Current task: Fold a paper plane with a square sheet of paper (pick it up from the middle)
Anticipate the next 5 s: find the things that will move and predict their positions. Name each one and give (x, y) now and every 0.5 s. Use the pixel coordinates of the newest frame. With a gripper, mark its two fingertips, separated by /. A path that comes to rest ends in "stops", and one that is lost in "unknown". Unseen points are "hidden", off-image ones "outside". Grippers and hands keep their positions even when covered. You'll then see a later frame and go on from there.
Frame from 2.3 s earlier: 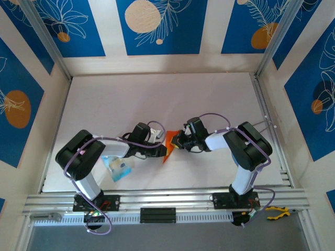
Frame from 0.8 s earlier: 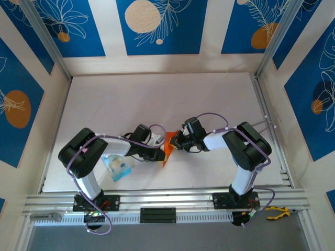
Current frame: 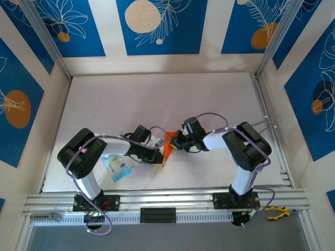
robot's left gripper: (163, 163)/(164, 163) (162, 165)/(163, 165) (159, 161)/(161, 161) (169, 152)/(169, 151) (170, 155)/(171, 155) (166, 160)/(167, 160) (161, 165)/(161, 165) (167, 156)/(168, 156) (166, 162)/(167, 162) (164, 165)/(164, 165) (161, 164)/(161, 164)

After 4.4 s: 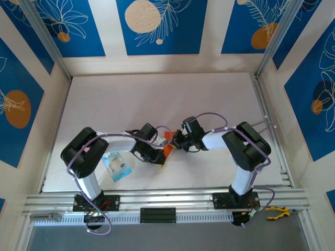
robot's left gripper: (164, 165)/(165, 165) (160, 168)/(160, 168) (169, 151)/(169, 151) (166, 154)/(167, 154) (166, 157)/(166, 158) (166, 159)/(166, 159) (166, 159)/(166, 159) (165, 159)/(166, 159) (165, 159)/(165, 159) (164, 160)/(164, 160) (167, 153)/(167, 153)
robot's right gripper: (170, 143)/(170, 143) (170, 143)/(170, 143) (170, 143)/(170, 143) (170, 143)/(170, 143) (176, 140)/(176, 141) (171, 148)/(171, 148) (174, 143)/(174, 143) (184, 136)/(184, 136) (182, 133)/(182, 133) (177, 143)/(177, 143) (177, 143)/(177, 143)

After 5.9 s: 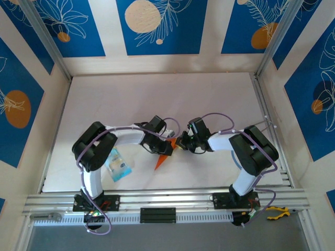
robot's left gripper: (171, 155)/(172, 156) (164, 162)/(165, 162) (156, 168)/(158, 168) (157, 158)/(157, 159) (167, 150)/(168, 150) (166, 153)/(167, 153) (166, 153)/(166, 153) (167, 152)/(167, 152) (165, 149)/(166, 149) (157, 140)/(159, 140) (158, 148)/(160, 147)
robot's right gripper: (177, 144)/(177, 144) (177, 144)/(177, 144) (177, 144)/(177, 144) (176, 143)/(176, 143) (176, 143)/(176, 143) (175, 136)/(175, 136) (175, 143)/(175, 143) (186, 134)/(186, 134) (181, 143)/(183, 144) (177, 149)/(179, 150) (174, 148)/(177, 149)

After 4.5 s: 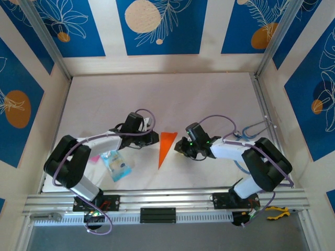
robot's left gripper: (157, 140)/(159, 140) (158, 148)/(160, 147) (157, 153)/(159, 152) (159, 154)/(161, 153) (161, 153)/(163, 152) (163, 152)/(164, 151) (161, 148)/(161, 148) (160, 150)/(161, 149) (158, 150)/(159, 149) stops
robot's right gripper: (177, 149)/(179, 150) (174, 148)/(177, 149) (172, 147)/(174, 149) (171, 149)/(174, 150) (170, 149)/(172, 150) (169, 148)/(170, 149) (169, 145)/(172, 148) (162, 140)/(167, 144) (166, 145)/(169, 147) (167, 147)/(168, 147) (166, 146)/(166, 146)

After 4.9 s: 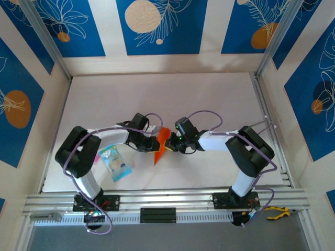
orange folded paper: (162, 143) (162, 143) (158, 139) (154, 136) (155, 135) (157, 134) (158, 134) (158, 135) stops
robot's left gripper: (158, 151)/(160, 151) (158, 152)/(160, 152) (157, 152)/(158, 152) (149, 140)/(151, 140) (149, 141)/(151, 141) (153, 140)/(153, 140) (154, 141)/(155, 141) (155, 142)/(156, 142) (153, 139)/(158, 139) (151, 140)/(158, 141) (151, 145)/(158, 145)
robot's right gripper: (166, 146)/(166, 146) (166, 146)/(166, 146) (166, 146)/(168, 147) (175, 145)/(179, 148) (175, 144)/(179, 147) (168, 139)/(172, 142) (163, 136)/(168, 141) (163, 138)/(164, 139) stops

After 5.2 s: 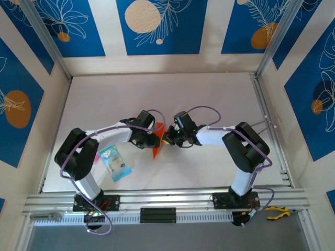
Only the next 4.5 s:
robot's right gripper: (163, 139)/(163, 139) (163, 139)/(163, 139) (163, 139)/(163, 139) (163, 139)/(163, 139) (163, 140)/(163, 140) (163, 140)/(163, 140) (164, 141)/(164, 141) (167, 139)/(169, 141) (176, 143)/(179, 145) (177, 143)/(179, 145)

